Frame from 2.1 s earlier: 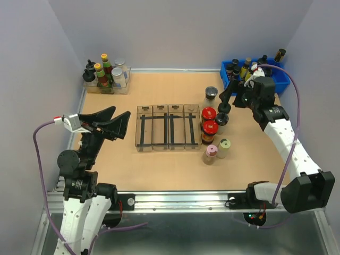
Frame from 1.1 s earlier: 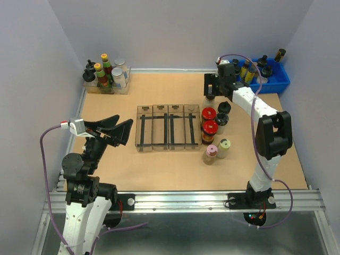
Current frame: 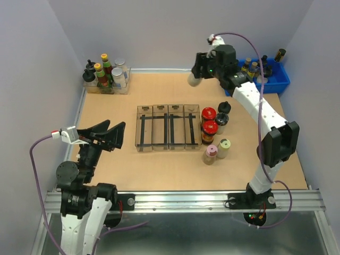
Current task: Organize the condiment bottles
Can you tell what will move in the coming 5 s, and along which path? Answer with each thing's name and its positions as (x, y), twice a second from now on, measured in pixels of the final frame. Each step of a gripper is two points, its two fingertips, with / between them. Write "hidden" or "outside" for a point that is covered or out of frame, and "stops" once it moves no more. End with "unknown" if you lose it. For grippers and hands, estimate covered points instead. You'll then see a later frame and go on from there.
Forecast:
gray-lidded glass shaker: (198, 75) (142, 115) (146, 110) stops
red-lidded sauce jar: (208, 118) (208, 118) (208, 118) (208, 118) (208, 118) (208, 118) (208, 118) (208, 118) (200, 95) (168, 109) (160, 111)
robot's left gripper: (108, 120)/(122, 121) (96, 125)/(111, 123) (95, 127)/(110, 126) (97, 127)/(111, 126) (98, 127)/(112, 126) (112, 124)/(125, 124) (113, 125)/(125, 125) (113, 125)/(125, 126) (112, 126)/(125, 126) (111, 126)/(124, 127) (110, 127)/(123, 127)
robot's right gripper: (189, 71)/(201, 69) (136, 113)/(145, 106) (137, 110)/(146, 103) (137, 110)/(149, 100) (150, 88)/(168, 77) (200, 101)/(218, 98) (200, 113)/(217, 111) (202, 114)/(215, 113) (195, 90)/(209, 88) (157, 107)/(168, 100) (155, 110)/(165, 104)

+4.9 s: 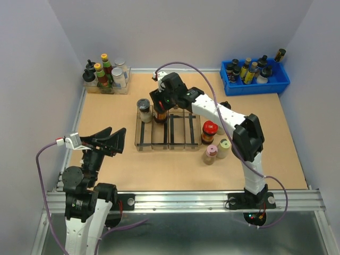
red-lidded sauce jar: (209, 132) (209, 132) (209, 132) (209, 132) (209, 132) (208, 130) (199, 121) (171, 124) (157, 125) (160, 123) (160, 121)
robot's left gripper: (110, 127)/(123, 127) (110, 127)/(123, 127) (111, 127)/(124, 127) (115, 125)/(127, 125) (118, 124)/(129, 125) (118, 124)/(130, 125) (117, 124)/(129, 125) (115, 125)/(127, 126) (113, 127)/(126, 128) stops
robot's right gripper: (154, 109)/(164, 102) (155, 106)/(165, 99) (156, 99)/(172, 91) (193, 108)/(212, 104) (200, 124)/(219, 121) (203, 127)/(217, 125) (193, 106)/(208, 102) (165, 122)/(175, 114) (150, 122)/(160, 113) (154, 122)/(164, 113) (154, 119)/(165, 109)

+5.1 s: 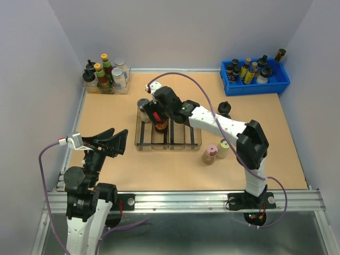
black-capped bottle of white powder: (221, 123) hidden (221, 123) (221, 123) (220, 124) (219, 125) (206, 113) (192, 111) stops
robot's left gripper: (113, 128)/(125, 129) (113, 125)/(126, 126) (118, 123)/(130, 124) (118, 123)/(130, 124) (118, 123)/(129, 125) (118, 123)/(129, 125) (117, 123)/(129, 125) (117, 124)/(128, 126) (117, 125)/(128, 126) (117, 124)/(129, 126) (119, 123)/(130, 124)
robot's right gripper: (152, 116)/(167, 105) (186, 107)/(206, 102) (217, 105)/(237, 108) (218, 113)/(237, 117) (219, 118)/(230, 120) (216, 119)/(228, 121) (201, 108)/(213, 107) (189, 105)/(200, 103) (189, 107)/(200, 105) (184, 106)/(200, 102) (206, 90)/(225, 91)

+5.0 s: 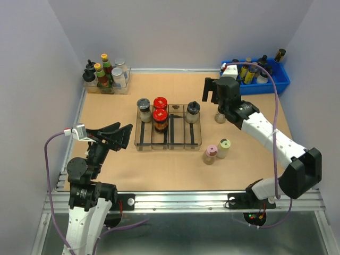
black-capped bottle of tan spice: (223, 112) (223, 112) (223, 113) (218, 116) (204, 121) (196, 127) (193, 125) stops
robot's right gripper: (207, 91)/(226, 92) (218, 101)/(236, 103) (220, 103)/(231, 105) (221, 97)/(233, 99) (197, 114)/(207, 113) (192, 120)/(203, 118) (188, 122)/(199, 119) (186, 118)/(198, 115) (185, 117)/(202, 112) (200, 123)/(218, 121) (203, 140)/(217, 138)

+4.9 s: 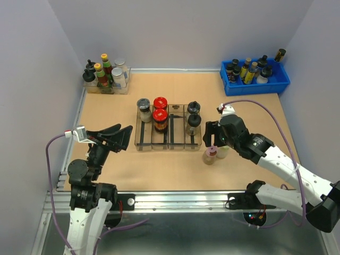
pink-capped spice bottle: (210, 155) (210, 155) (210, 153) (205, 145) (186, 120) (178, 108) (176, 110) (176, 114) stops
robot's right gripper: (203, 138)/(218, 135) (202, 146)/(216, 144) (205, 150)/(215, 148) (202, 140)/(212, 138) (178, 114)/(187, 111) (172, 105)/(181, 102) (171, 107)/(179, 104) (168, 110)/(181, 105) (170, 99)/(187, 94) (205, 109)/(225, 110) (219, 135)/(238, 139)

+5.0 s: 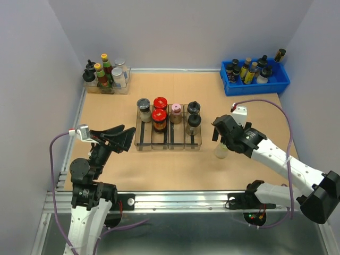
yellow-capped spice bottle: (223, 149) (223, 149) (220, 148) (201, 129) (178, 125) (173, 124) (177, 123) stops
robot's left gripper: (123, 125)/(133, 126) (123, 125)/(134, 127) (123, 125)/(133, 127) (123, 125)/(133, 127) (123, 125)/(133, 127) (122, 126)/(133, 127) (122, 126)/(133, 128) (122, 127)/(133, 128) (122, 125)/(133, 126) (123, 118)/(135, 119) (125, 114)/(138, 116)
robot's right gripper: (218, 134)/(238, 138) (219, 143)/(233, 145) (216, 145)/(227, 146) (199, 126)/(209, 125) (175, 124)/(183, 120) (170, 122)/(179, 118) (173, 121)/(182, 117) (172, 124)/(182, 120) (170, 123)/(187, 116) (193, 119)/(212, 115) (223, 132)/(237, 131)

